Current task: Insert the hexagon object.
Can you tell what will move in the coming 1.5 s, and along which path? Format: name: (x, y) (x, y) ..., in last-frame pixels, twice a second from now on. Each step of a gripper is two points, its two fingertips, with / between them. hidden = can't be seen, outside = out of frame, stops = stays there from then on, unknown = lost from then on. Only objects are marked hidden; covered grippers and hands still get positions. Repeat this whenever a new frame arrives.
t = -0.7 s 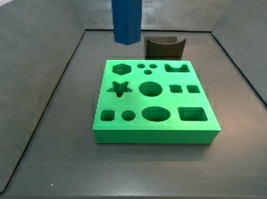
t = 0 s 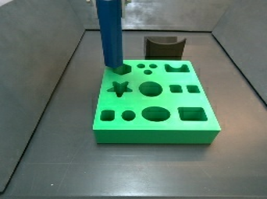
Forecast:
blue hexagonal peg: (111, 30) (117, 39) (121, 48) (120, 56)
robot gripper: (97, 18)/(123, 18) (104, 27)/(129, 26) (109, 36)/(133, 36) (108, 43)/(131, 43)

